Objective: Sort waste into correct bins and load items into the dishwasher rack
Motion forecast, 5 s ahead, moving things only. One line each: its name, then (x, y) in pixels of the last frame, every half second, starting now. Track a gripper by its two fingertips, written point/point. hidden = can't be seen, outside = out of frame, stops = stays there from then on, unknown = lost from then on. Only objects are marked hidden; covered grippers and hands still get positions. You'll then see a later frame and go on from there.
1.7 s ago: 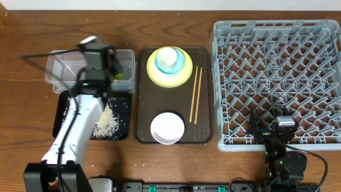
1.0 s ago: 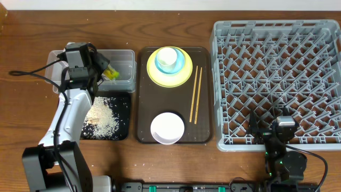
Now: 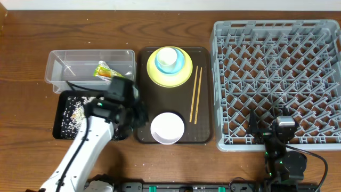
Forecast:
pinkish white bowl: (167, 129) (167, 129) (167, 129) (167, 129) (167, 129) (167, 129) (167, 129) (166, 126) (165, 121) (164, 116) (164, 116)
robot's left gripper: (145, 122)/(146, 121) (134, 110)/(139, 108) (110, 102)/(118, 98) (104, 103)/(120, 91) stops
robot's right gripper: (252, 109)/(282, 108) (252, 109)/(282, 108) (250, 107)/(278, 103) (256, 96)/(280, 100) (183, 78)/(206, 73) (161, 107)/(161, 107) (158, 127)/(158, 127) (164, 121)/(165, 121) (162, 114)/(162, 114) (161, 104)/(166, 102) (194, 81)/(198, 81)

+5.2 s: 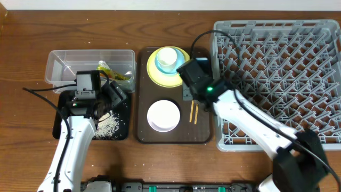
wooden chopstick: (194, 94) (194, 94) (194, 94) (194, 90) (217, 81) (227, 82) (227, 84) (224, 82) hidden hidden hidden
robot's right gripper: (193, 87)/(197, 87) (193, 95)/(197, 95) (192, 97)/(195, 98) (193, 92)/(193, 92) (218, 82)/(218, 82) (228, 84)/(228, 84) (227, 86)/(227, 86) (226, 87)/(227, 87) (226, 87)/(228, 87) (221, 91)/(229, 90) (209, 82)/(217, 83)

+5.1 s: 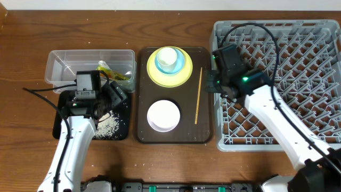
wooden chopstick: (199, 95) (199, 95) (199, 95) (198, 95) (197, 96) (197, 96) (197, 96) (197, 93) (200, 84) (221, 80) (230, 80)
robot's right gripper: (206, 82)/(213, 82) (191, 93)/(198, 94) (192, 98)/(199, 98) (193, 98)/(199, 98) (192, 98)/(198, 99) (194, 99)/(197, 100) (194, 100)/(198, 101) (195, 99)/(195, 99) (198, 89)/(198, 89) (224, 86)/(224, 86) (232, 84)/(232, 84)

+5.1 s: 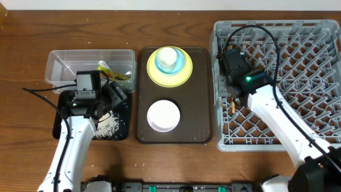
pinkish white bowl: (164, 116) (164, 116) (164, 116) (164, 116) hidden hidden hidden (164, 116) (164, 116) (167, 117) (178, 89)
wooden chopstick: (231, 79) (230, 81) (229, 83) (228, 88) (226, 91) stops
robot's right gripper: (233, 84)/(233, 84) (232, 85)/(232, 85) (230, 88)/(230, 88) (229, 88)/(231, 88) (230, 89)/(230, 89) (199, 81)/(200, 81) (154, 111)/(157, 109) (151, 129)/(155, 126) (155, 130)/(157, 129) (156, 128)/(156, 128) (165, 89)/(165, 89)

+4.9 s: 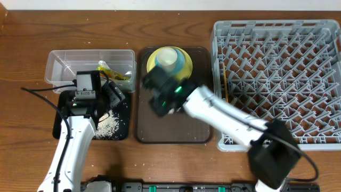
pinkish white bowl: (173, 100) (194, 64) (212, 41) (222, 31) (226, 33) (227, 35) (224, 39) (232, 49) (234, 56) (234, 59) (234, 59)
robot's right gripper: (160, 102)/(160, 102) (204, 41)/(204, 41) (229, 20)/(229, 20) (222, 34)/(222, 34) (231, 32)/(231, 32) (227, 26)/(227, 26) (229, 35)/(229, 35) (243, 49)/(243, 51) (250, 55)/(251, 61) (251, 58)/(252, 58) (247, 65)/(247, 65)

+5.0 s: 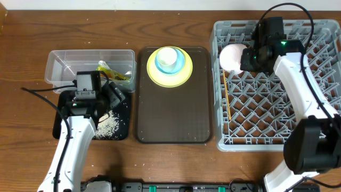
white cup: (167, 59) (167, 59) (167, 59) (167, 59) (167, 59) hidden hidden hidden hidden hidden (212, 70)
robot's right gripper: (247, 65)/(247, 65) (245, 61)/(245, 61) (242, 59)/(248, 60) (192, 56)/(199, 53) (158, 64)/(164, 57) (157, 69)/(164, 61) (165, 70)/(170, 64) (169, 69)/(171, 68) (173, 72)/(173, 72) (174, 58)/(174, 58) (210, 69)/(210, 69)

